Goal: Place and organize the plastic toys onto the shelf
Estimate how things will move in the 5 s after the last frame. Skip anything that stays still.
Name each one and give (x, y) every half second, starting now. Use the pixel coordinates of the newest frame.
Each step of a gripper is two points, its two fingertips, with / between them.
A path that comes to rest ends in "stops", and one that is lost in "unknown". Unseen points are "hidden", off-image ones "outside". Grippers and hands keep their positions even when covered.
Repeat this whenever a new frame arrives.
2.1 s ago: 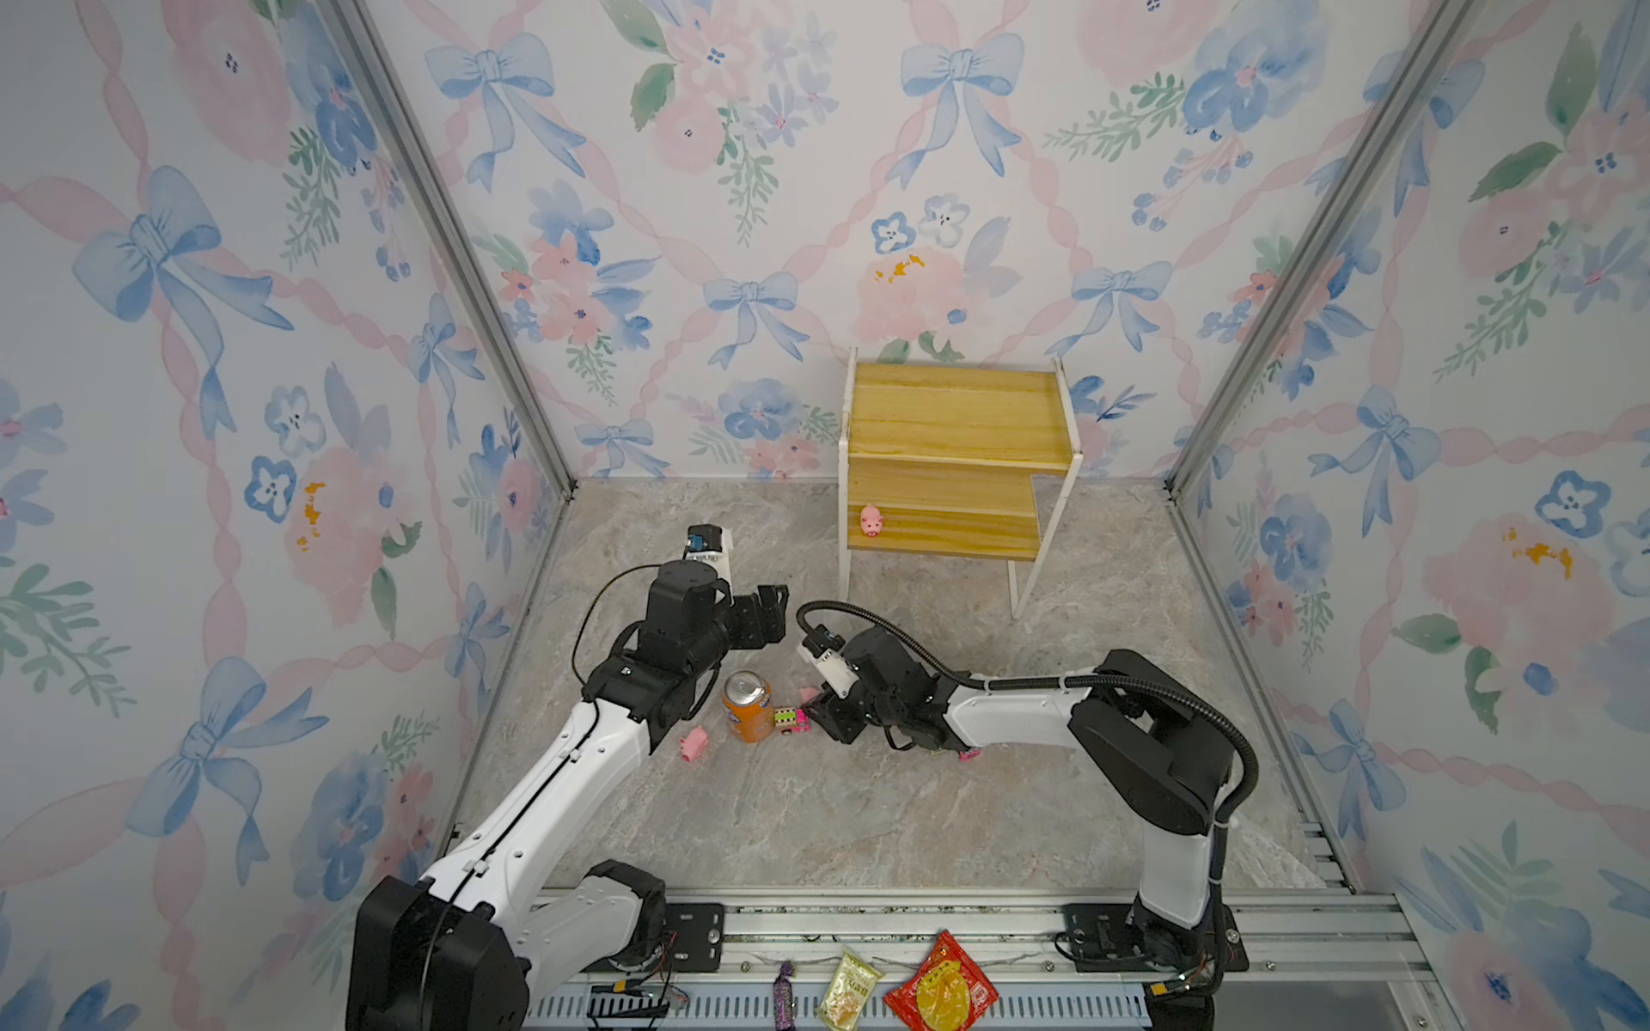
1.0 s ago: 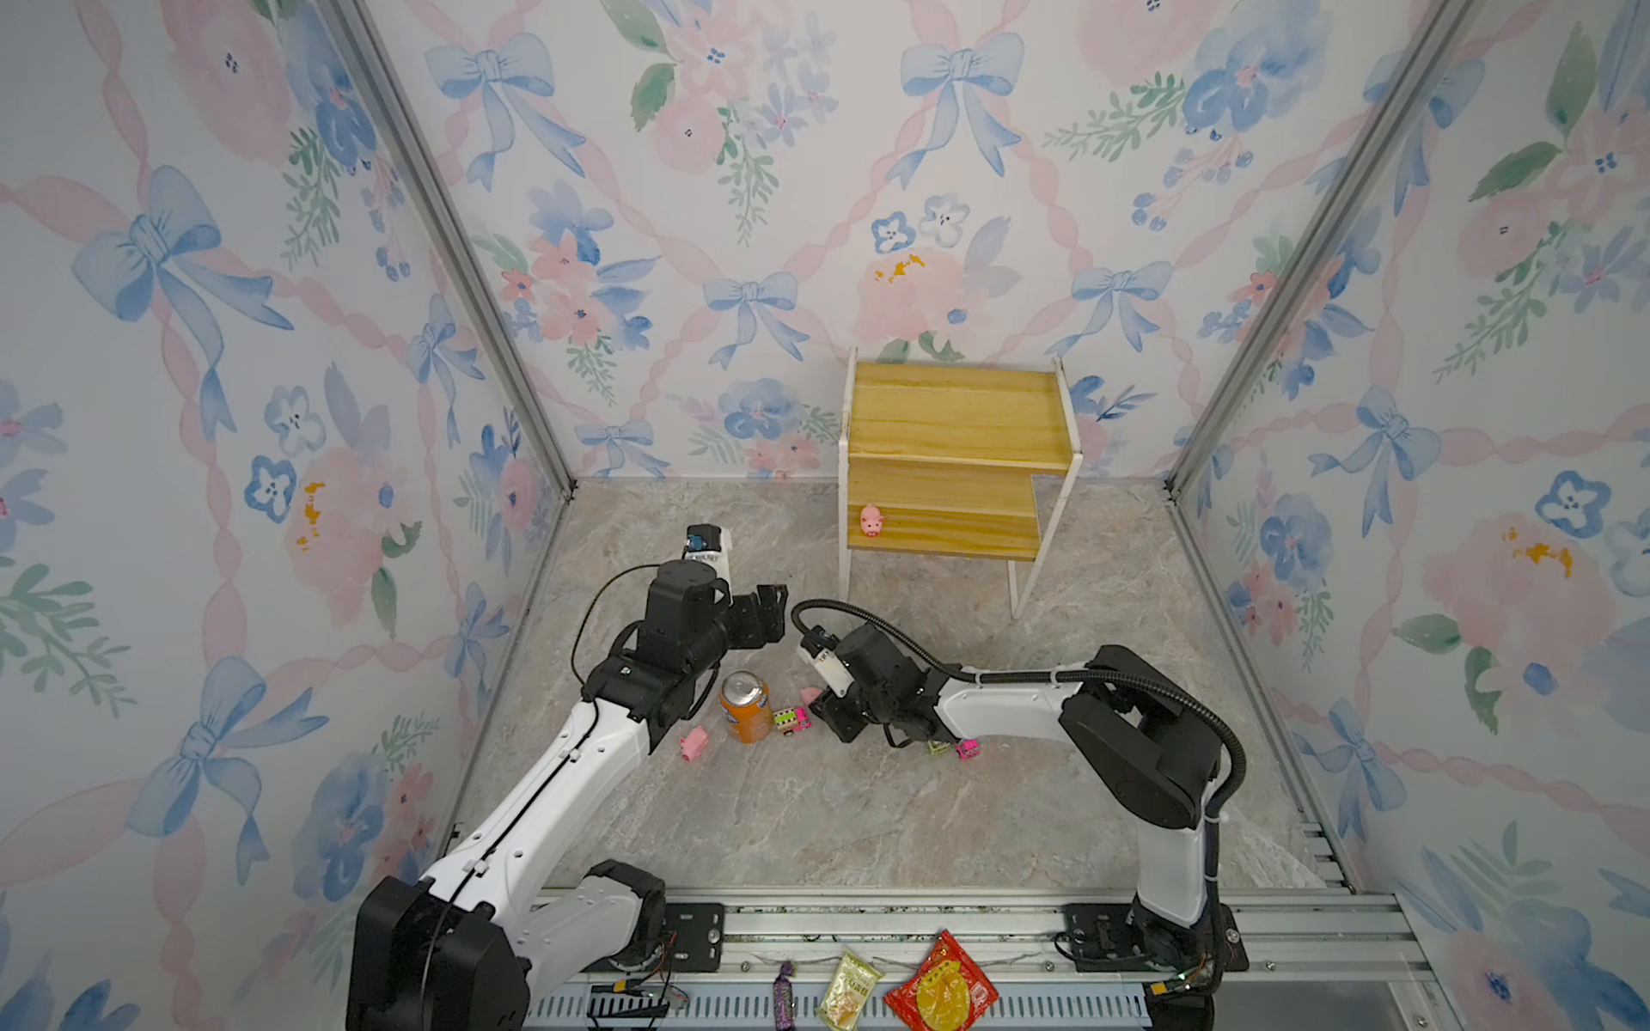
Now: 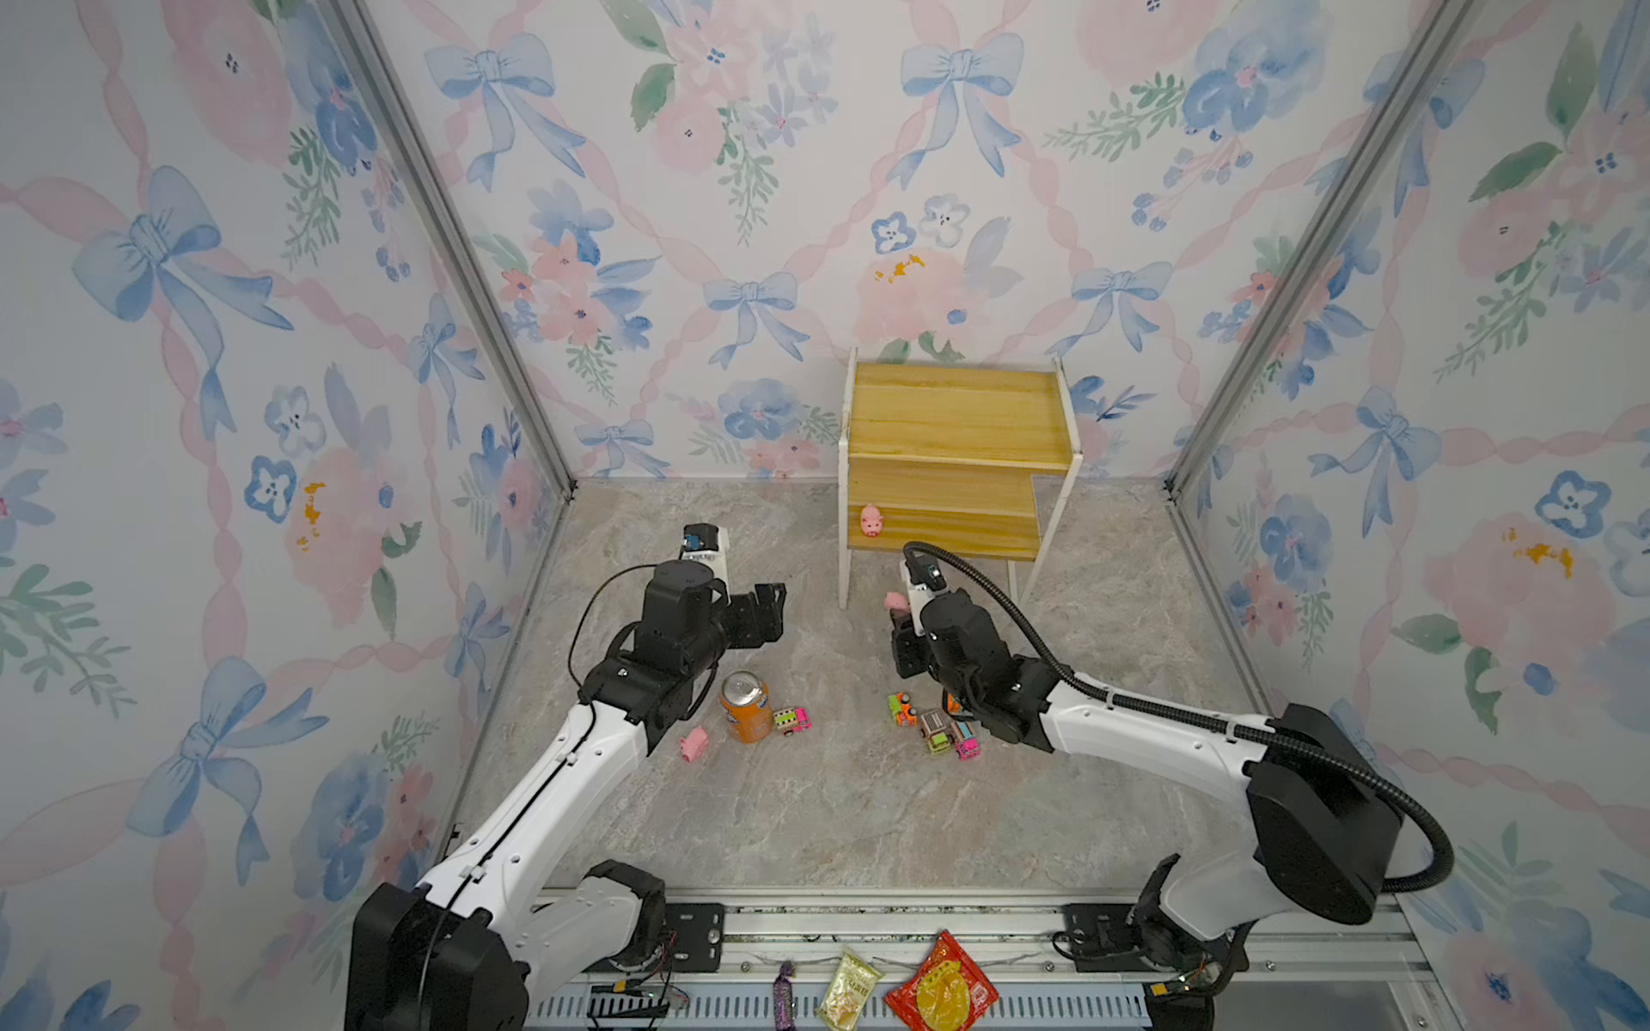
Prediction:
pink toy pig: (895, 603) (905, 560) (910, 523) stops
robot's left gripper: (730, 589)/(782, 586) (727, 587)/(780, 584) (727, 587)/(779, 584) (727, 587)/(779, 584) (727, 587)/(779, 584) (726, 587)/(778, 583) (722, 585)/(774, 581) (694, 583)/(747, 574) (651, 608)/(701, 587) (646, 696)/(673, 672) (665, 735)/(693, 701)
robot's right gripper: (893, 611)/(910, 606) (905, 541)/(923, 541) (905, 513)/(923, 515) (908, 512)/(927, 515) (907, 512)/(932, 515) (908, 506)/(943, 512) (917, 531)/(958, 534) (847, 656)/(884, 636) (789, 729)/(821, 694) (812, 705)/(843, 676) (828, 695)/(860, 666)

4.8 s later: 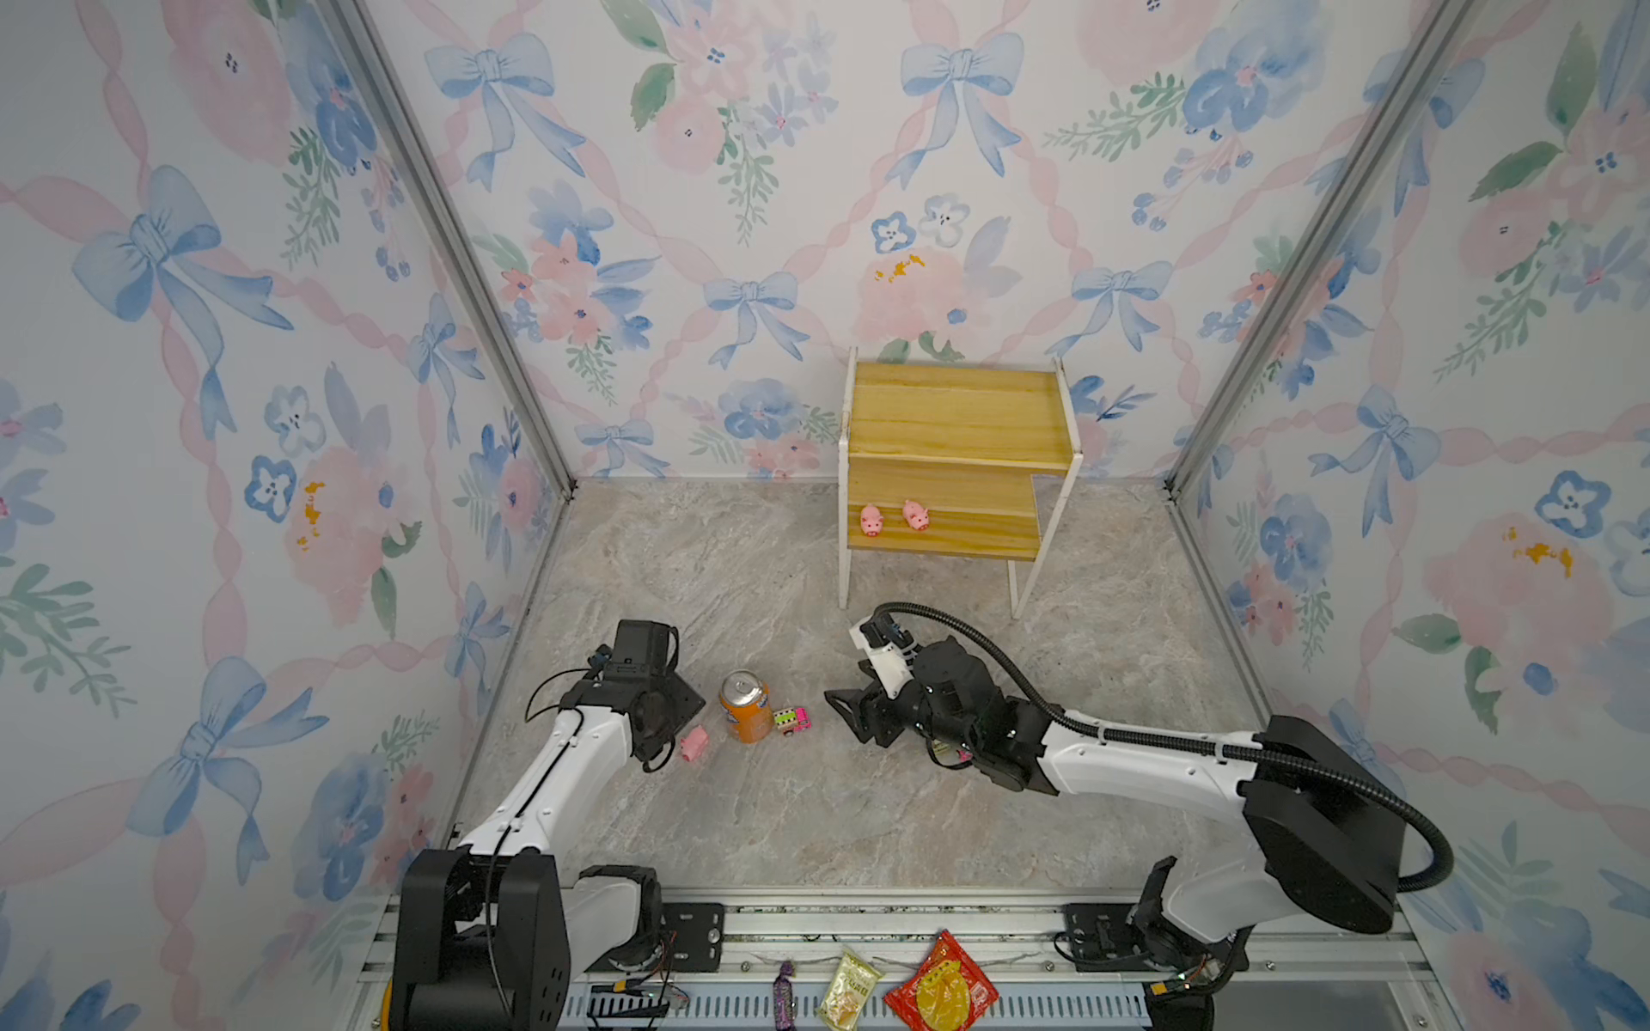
robot's left gripper: (664, 723)/(688, 694) (668, 760)/(698, 721) (672, 759)/(697, 721) (681, 752)/(693, 729) (660, 714)/(670, 698) (666, 601)/(683, 586) (806, 629)/(827, 625) (826, 663)/(847, 659) (823, 664)/(845, 659) (825, 671)/(853, 662) (825, 664)/(876, 648)
robot's right gripper: (827, 695)/(859, 666) (827, 697)/(858, 668) (830, 701)/(861, 673) (830, 702)/(861, 673) (836, 691)/(867, 664) (885, 639)/(917, 623) (980, 628)/(1017, 624) (1004, 649)/(1042, 648) stops

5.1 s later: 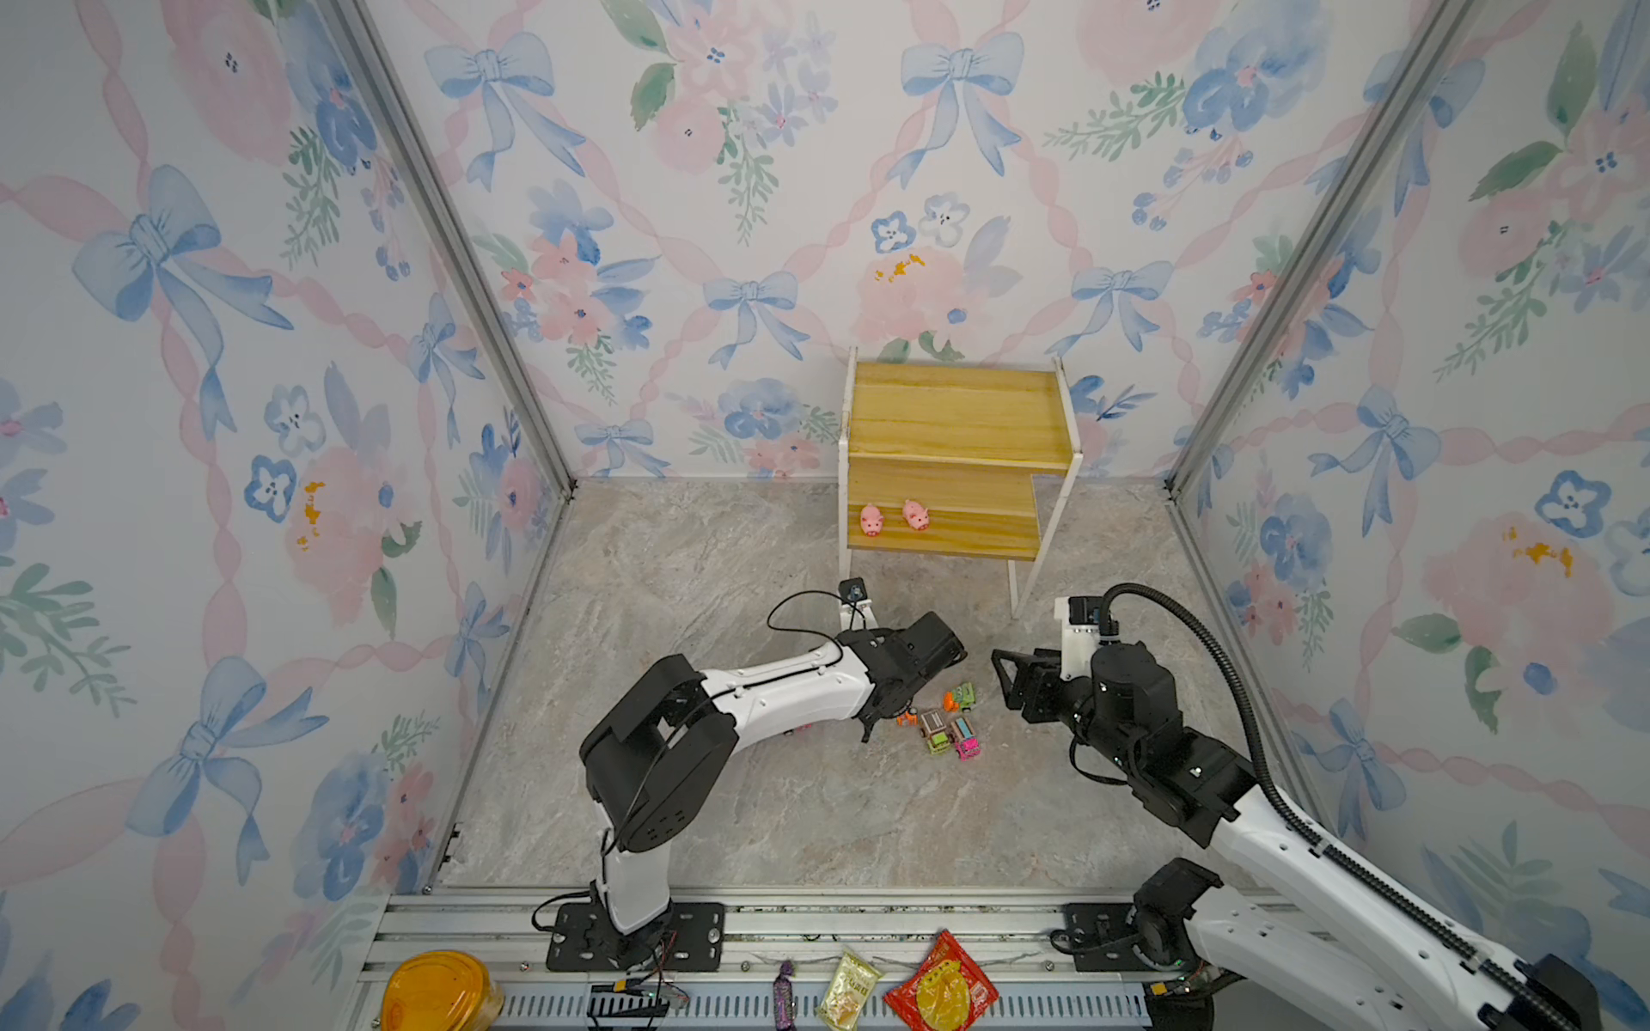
pink toy pig: hidden (838, 680) (838, 680) hidden hidden hidden hidden (874, 622) (949, 570) hidden hidden
robot's left gripper: (825, 657)/(881, 641) (752, 582)/(815, 563) (680, 587)/(739, 563) (693, 587)/(749, 563) (696, 585)/(750, 563) (697, 587)/(750, 563) (699, 584)/(751, 561) (704, 583)/(754, 561) (735, 580)/(792, 572) stops
robot's right gripper: (992, 656)/(1032, 654) (929, 672)/(978, 659) (820, 687)/(864, 676) (810, 684)/(848, 678) (820, 679)/(852, 675) (821, 674)/(842, 671) (824, 666)/(839, 664) (860, 625)/(876, 623) (961, 559)/(978, 560) (958, 539)/(974, 540) (958, 523)/(974, 524)

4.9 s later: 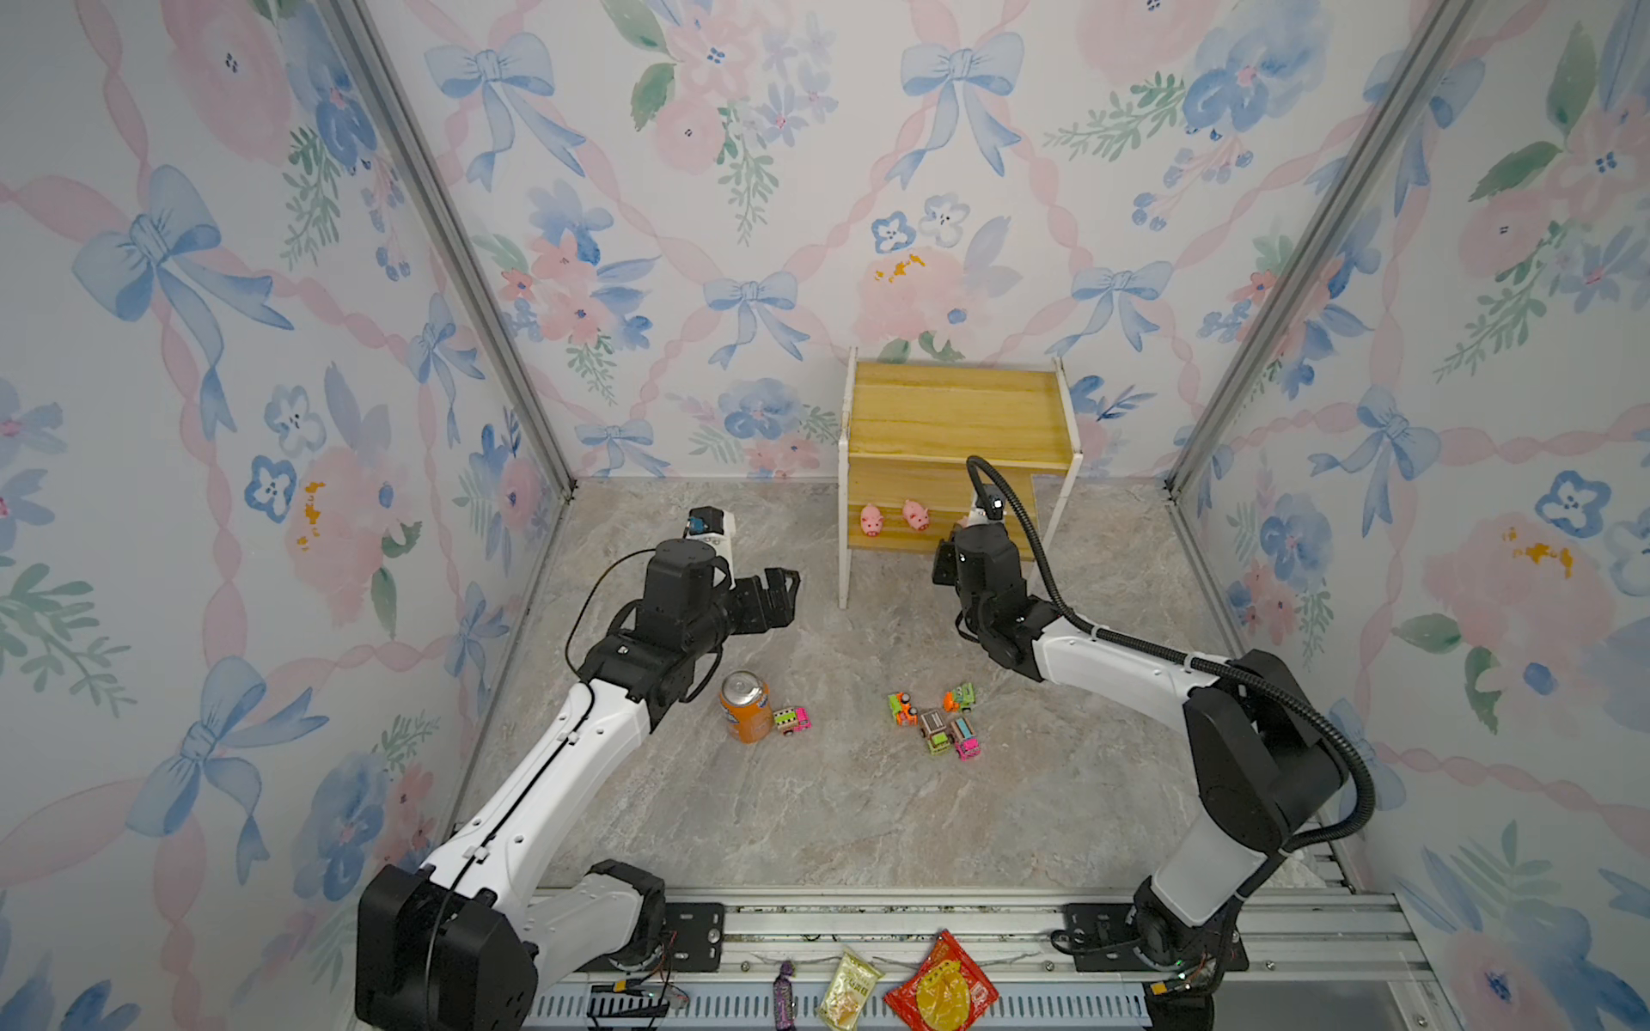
robot's left gripper: (738, 581)/(795, 575) (738, 581)/(795, 575) (738, 581)/(795, 575) (735, 580)/(793, 574) (725, 580)/(783, 571) (725, 591)/(781, 579) (748, 601)/(803, 593) (765, 601)/(820, 599) (782, 601)/(839, 607) stops
robot's right gripper: (956, 527)/(972, 528) (960, 520)/(977, 522) (953, 516)/(987, 521) (946, 505)/(992, 512) (914, 583)/(961, 576) (888, 685)/(930, 664) (946, 721)/(988, 704) (969, 744)/(1005, 735) (958, 747)/(989, 737) (953, 743)/(979, 734) (947, 740)/(970, 732)

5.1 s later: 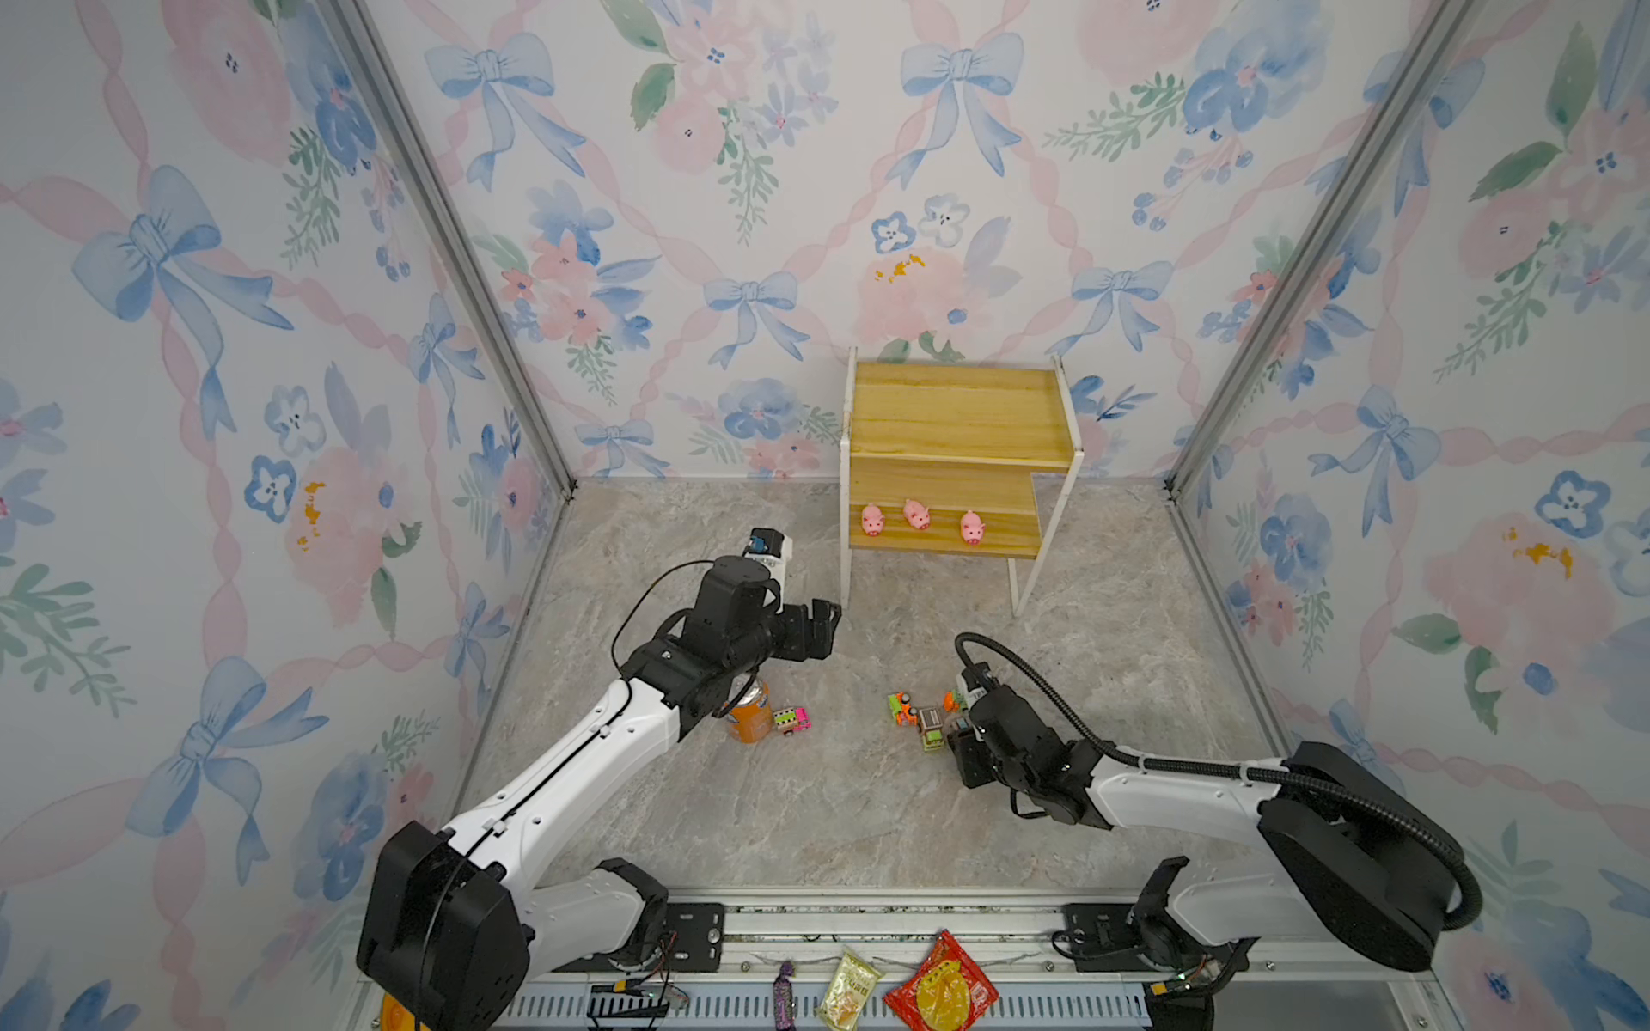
pink and teal toy truck: (964, 737) (966, 723) (970, 687) (988, 557) (1013, 438) (1016, 418) (1034, 417) (1036, 415) (1038, 413) (1041, 412) hidden
robot's right gripper: (949, 741)/(971, 734) (954, 741)/(972, 735) (956, 700)/(973, 694) (970, 562)/(990, 556) (996, 441)/(1018, 437) (1003, 428)/(1025, 425) (1021, 425)/(1042, 423) (1021, 425)/(1043, 422) (1024, 417)/(1047, 414) (1030, 415)/(1053, 413) (1023, 411)/(1058, 408)

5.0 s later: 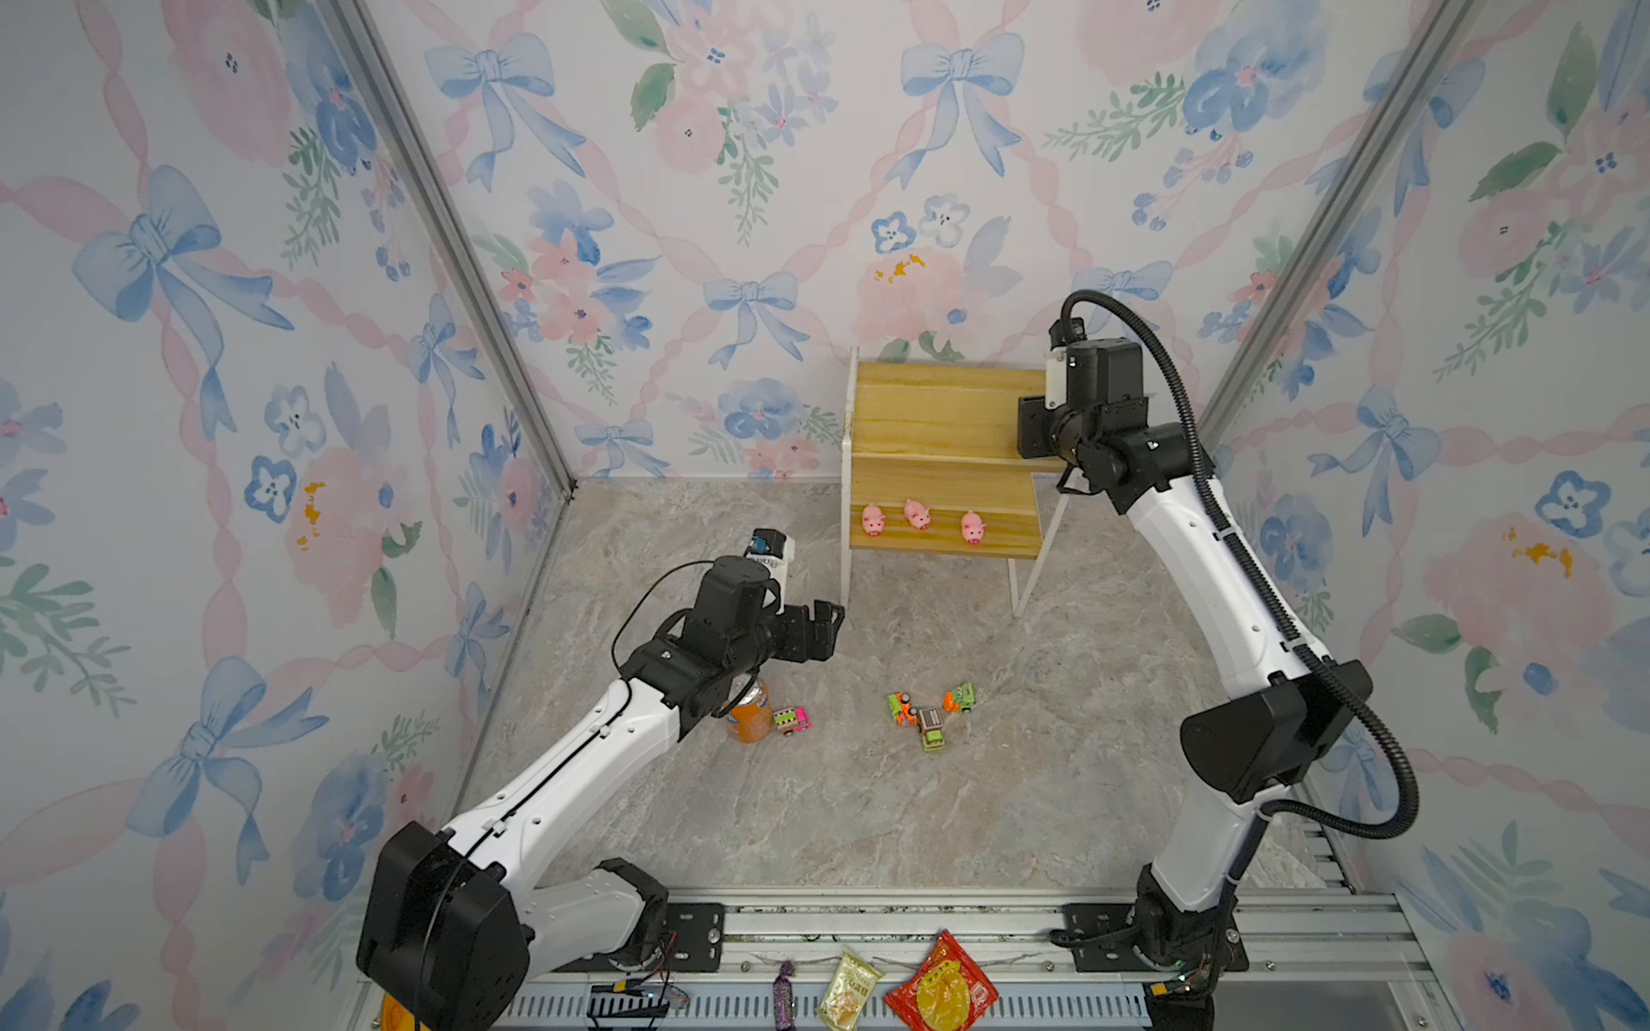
green and grey toy truck: (931, 727) (931, 727) (931, 727) (931, 727) (931, 727) (931, 727) (931, 727) (931, 727) hidden hidden (949, 650)
robot's left gripper: (783, 603)/(841, 609) (782, 603)/(841, 609) (757, 594)/(816, 594) (745, 591)/(804, 588) (775, 594)/(834, 603) (818, 610)/(876, 638) (822, 633)/(878, 671) (811, 637)/(868, 674) (810, 636)/(867, 674) (809, 636)/(866, 674) (796, 630)/(854, 662)
robot's right gripper: (1022, 410)/(1058, 407) (1016, 398)/(1072, 392) (983, 583)/(1042, 564) (927, 728)/(970, 713) (917, 749)/(957, 739) (923, 738)/(958, 731) (920, 739)/(950, 732) (921, 736)/(947, 730) (921, 728)/(942, 723) (922, 722)/(939, 717) (935, 684)/(951, 679)

